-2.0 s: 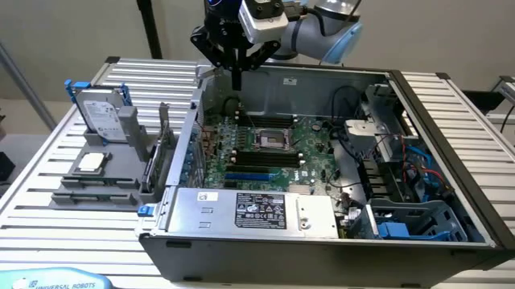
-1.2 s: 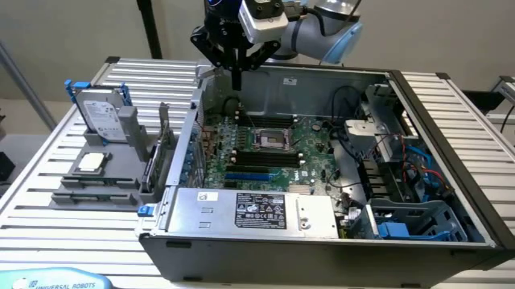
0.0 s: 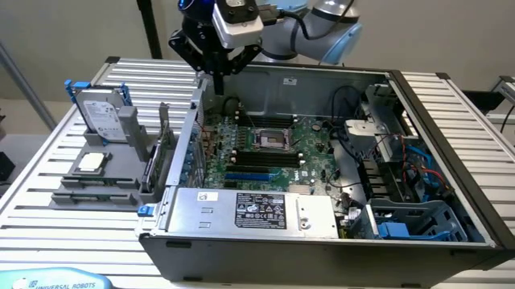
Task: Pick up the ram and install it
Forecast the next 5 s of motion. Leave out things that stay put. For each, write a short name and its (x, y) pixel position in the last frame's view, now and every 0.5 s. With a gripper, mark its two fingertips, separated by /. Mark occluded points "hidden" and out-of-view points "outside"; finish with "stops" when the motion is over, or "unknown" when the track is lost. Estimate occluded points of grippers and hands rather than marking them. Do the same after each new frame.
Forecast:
gripper: (223, 90)/(222, 90) (208, 93)/(208, 93) (194, 96)/(193, 96) (179, 98)/(178, 98) (163, 101)/(163, 101) (148, 104)/(148, 104) (133, 107)/(133, 107) (118, 109)/(118, 109) (103, 111)/(103, 111) (89, 114)/(89, 114) (75, 116)/(75, 116)

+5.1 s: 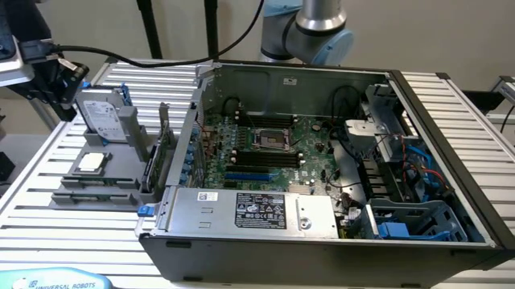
gripper: (72, 117)/(72, 117) (61, 119)/(60, 119) (57, 120)/(57, 120) stops

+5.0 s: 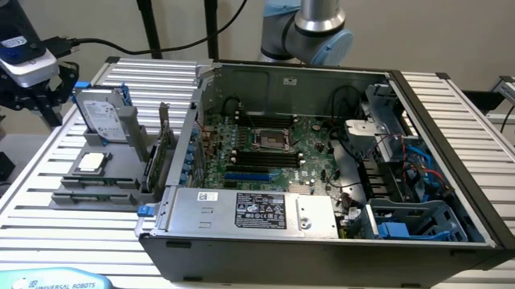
gripper: (57, 122)/(57, 122) (57, 123)/(56, 123) (57, 123)/(56, 123) (56, 124)/(56, 124) (56, 125)/(56, 125) (56, 126)/(56, 126) (56, 127)/(56, 127) (57, 129)/(57, 129) (57, 130)/(57, 131) (58, 132)/(58, 132) (60, 134)/(60, 134)

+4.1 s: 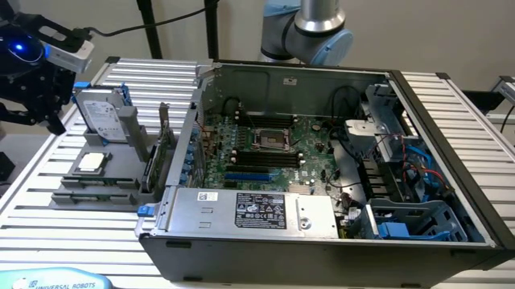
gripper: (58, 131)/(57, 131) (58, 132)/(58, 133) (61, 134)/(60, 134) (64, 136)/(63, 136) (68, 138)/(67, 138) (71, 140)/(71, 140) (74, 143)/(73, 144) (76, 148)/(75, 148) (76, 154)/(76, 154) (77, 161)/(76, 161) (81, 161)/(74, 172)

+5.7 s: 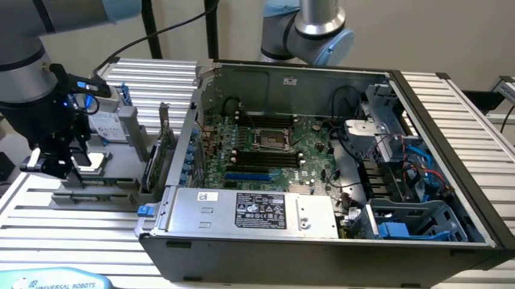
gripper: (84, 165)/(75, 180) (86, 169)/(78, 184) (88, 172)/(80, 187) (90, 176)/(82, 191) (92, 179)/(84, 195) (94, 184)/(86, 199) (95, 188)/(88, 203) (97, 189)/(90, 204) stops

